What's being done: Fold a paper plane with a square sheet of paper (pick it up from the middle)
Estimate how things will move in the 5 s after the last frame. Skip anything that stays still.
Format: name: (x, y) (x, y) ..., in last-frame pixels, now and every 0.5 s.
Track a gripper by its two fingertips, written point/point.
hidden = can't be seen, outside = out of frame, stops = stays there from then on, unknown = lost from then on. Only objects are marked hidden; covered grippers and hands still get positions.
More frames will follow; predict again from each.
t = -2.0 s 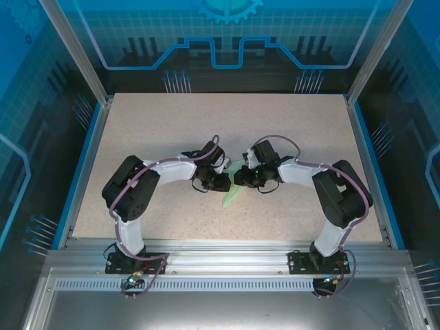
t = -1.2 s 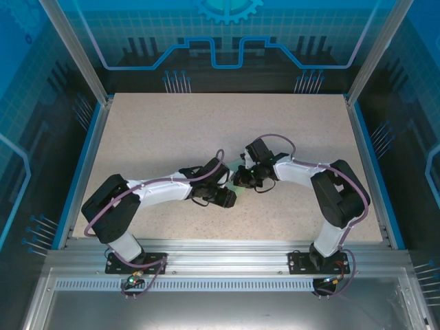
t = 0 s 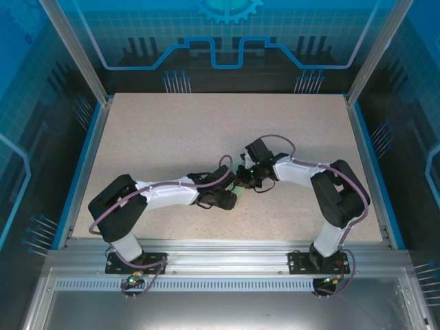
robot's left gripper: (220, 198)/(231, 202) (220, 198)/(229, 201) (222, 200)/(229, 203) (222, 199)/(230, 203) (224, 199)/(226, 201) (226, 199)/(226, 200) (222, 198)/(222, 198) stops
robot's right gripper: (233, 184)/(235, 185) (233, 185)/(235, 185) (233, 183)/(236, 184) (236, 183)/(237, 183) (235, 182)/(236, 183) (233, 182)/(237, 183) (234, 176)/(241, 178) (230, 183)/(232, 183) (224, 180)/(227, 180) stops

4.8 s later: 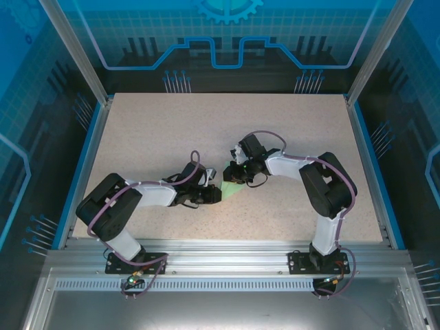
robot's left gripper: (217, 198)/(221, 197) (217, 199)/(219, 199) (216, 198)/(216, 198) (217, 198)/(217, 197) (218, 198)/(218, 198) (218, 198)/(218, 198) (218, 198)/(218, 198) (217, 198)/(218, 198) (214, 193)/(217, 193) (215, 189)/(218, 189) (222, 193)/(226, 192)

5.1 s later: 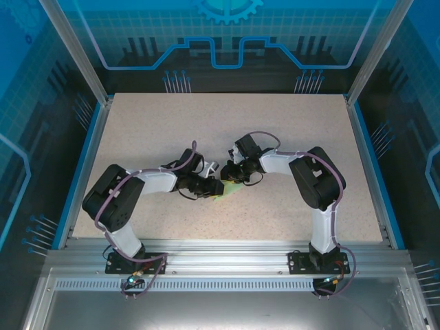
robot's right gripper: (221, 179)/(224, 180) (221, 179)/(224, 180) (221, 179)/(224, 180) (221, 179)/(224, 180) (221, 179)/(224, 180) (223, 175)/(227, 176) (222, 175)/(225, 176) (222, 183)/(224, 184) (227, 172)/(230, 173) (229, 164)/(232, 166) (235, 157)/(238, 159)

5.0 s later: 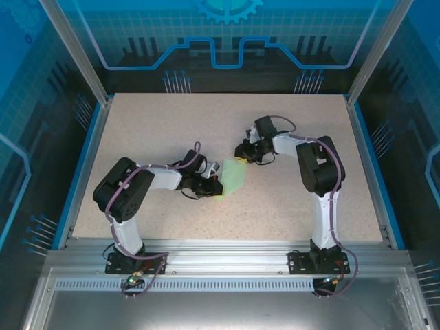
robot's left gripper: (223, 194)/(223, 194) (223, 194)/(223, 194) (223, 194)/(223, 194) (223, 194)/(223, 194) (223, 194)/(223, 194) (222, 194)/(223, 194) (217, 190)/(221, 190) (221, 188)/(223, 187) (219, 189)/(222, 189) (220, 183)/(223, 182) (220, 185)/(222, 185)
robot's right gripper: (235, 157)/(238, 159) (240, 151)/(243, 153) (225, 173)/(228, 174) (230, 169)/(233, 171) (240, 158)/(244, 160) (226, 168)/(230, 169) (225, 174)/(229, 175) (225, 174)/(229, 175) (231, 169)/(238, 171) (234, 180)/(242, 183) (234, 183)/(243, 186)

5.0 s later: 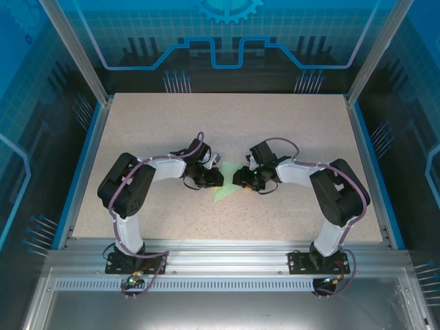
light green folded paper: (229, 179) (229, 179) (229, 179) (229, 179) (229, 179) (229, 179) (228, 179) (228, 179) (228, 179) (233, 175) (240, 172)
robot's left gripper: (220, 185)/(222, 185) (220, 185)/(222, 185) (220, 186)/(222, 185) (220, 186)/(222, 185) (220, 186)/(222, 186) (220, 186)/(222, 186) (220, 187)/(222, 186) (220, 188)/(222, 187) (220, 188)/(222, 188) (220, 187)/(222, 186) (214, 177)/(217, 177)
robot's right gripper: (234, 183)/(243, 186) (234, 183)/(242, 186) (234, 182)/(242, 186) (233, 182)/(241, 186) (232, 181)/(240, 185) (231, 181)/(239, 185) (228, 180)/(236, 184) (229, 180)/(234, 182) (228, 179)/(232, 181) (227, 177)/(228, 178) (242, 168)/(243, 168)

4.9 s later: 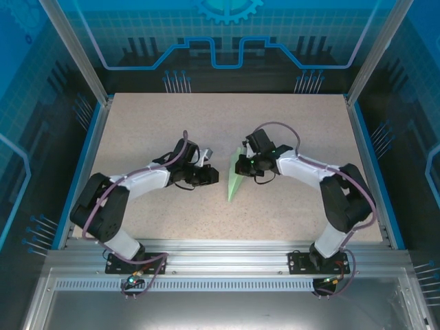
light green folded paper: (236, 172) (256, 174) (244, 184) (231, 190) (225, 192) (225, 192) (226, 192) (226, 191) (227, 191) (230, 190) (233, 186)
robot's left gripper: (216, 180)/(219, 180) (204, 175)/(207, 174) (188, 171)/(192, 170) (184, 174)/(190, 173) (191, 180)/(198, 179) (200, 191)/(206, 190) (207, 198)/(216, 196) (210, 205)/(221, 200) (213, 205)/(223, 200) (222, 198)/(227, 195) (227, 189)/(227, 188)
robot's right gripper: (237, 171)/(238, 171) (256, 166)/(258, 165) (240, 181)/(243, 179) (214, 196)/(229, 190) (234, 191)/(238, 190) (233, 195)/(235, 195) (239, 197)/(241, 197) (239, 196)/(241, 196) (239, 196)/(241, 196) (239, 196)/(241, 196) (240, 195)/(244, 195)

